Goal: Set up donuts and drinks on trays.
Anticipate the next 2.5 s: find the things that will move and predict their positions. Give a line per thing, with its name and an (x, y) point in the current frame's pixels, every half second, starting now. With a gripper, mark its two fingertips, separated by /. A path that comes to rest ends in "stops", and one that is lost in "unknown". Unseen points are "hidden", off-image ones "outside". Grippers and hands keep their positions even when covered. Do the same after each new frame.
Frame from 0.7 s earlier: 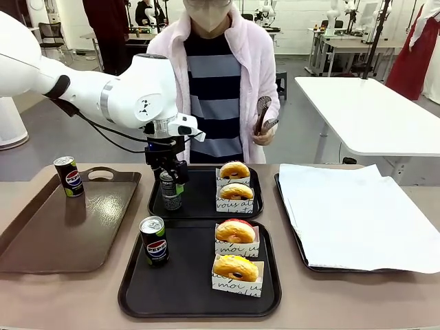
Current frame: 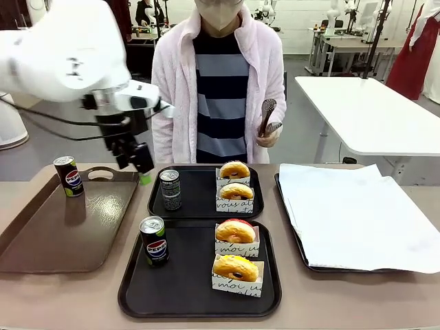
robot's left gripper: (145, 183)/(125, 169) (125, 191)/(105, 177) (74, 182)/(49, 174) (25, 182)/outside (33, 183)/(9, 181) outside

